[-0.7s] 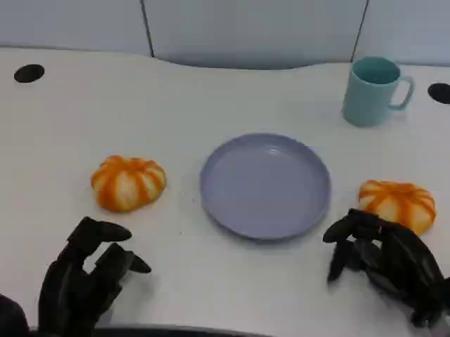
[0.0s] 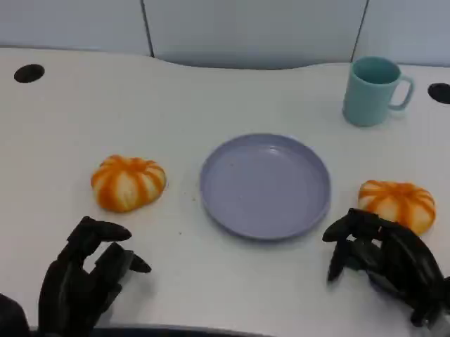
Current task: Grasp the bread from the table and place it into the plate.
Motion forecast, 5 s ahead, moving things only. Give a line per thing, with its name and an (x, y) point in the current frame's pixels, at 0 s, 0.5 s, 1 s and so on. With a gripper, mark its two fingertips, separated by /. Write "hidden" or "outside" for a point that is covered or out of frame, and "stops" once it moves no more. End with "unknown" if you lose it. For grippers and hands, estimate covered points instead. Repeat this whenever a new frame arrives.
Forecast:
orange striped bread roll: (128, 183) (128, 183) (128, 183) (128, 183) (128, 183) (128, 183) (128, 183) (128, 183) (129, 186) (130, 188) (137, 178)
left gripper: (150, 270)/(131, 234) (153, 260)/(140, 217) (155, 250)/(148, 200) (153, 239)/(152, 179) (136, 224)/(143, 142) (127, 208)/(136, 129) (128, 205)/(138, 147) (134, 206)/(146, 164) (135, 206)/(145, 169) (136, 206)/(144, 173) (144, 196)/(148, 166)

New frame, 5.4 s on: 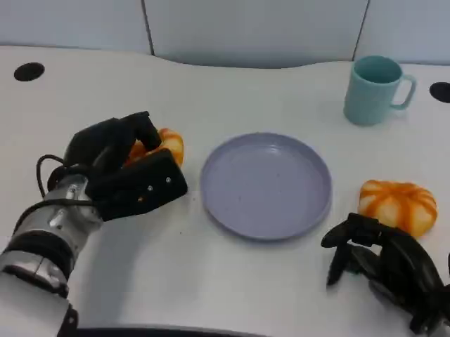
orange striped bread roll: (150, 155) (200, 138) (230, 151) (259, 165) (276, 180) (285, 197) stops
left gripper: (158, 176)/(156, 146) (204, 163)/(205, 129) (230, 176)/(236, 145) (255, 189)/(266, 160) (266, 194)/(285, 154) (266, 194)/(295, 134) (267, 176)/(277, 104) (219, 155)/(226, 92) (195, 201)/(194, 146) (171, 248)/(163, 199) (159, 267)/(145, 222)

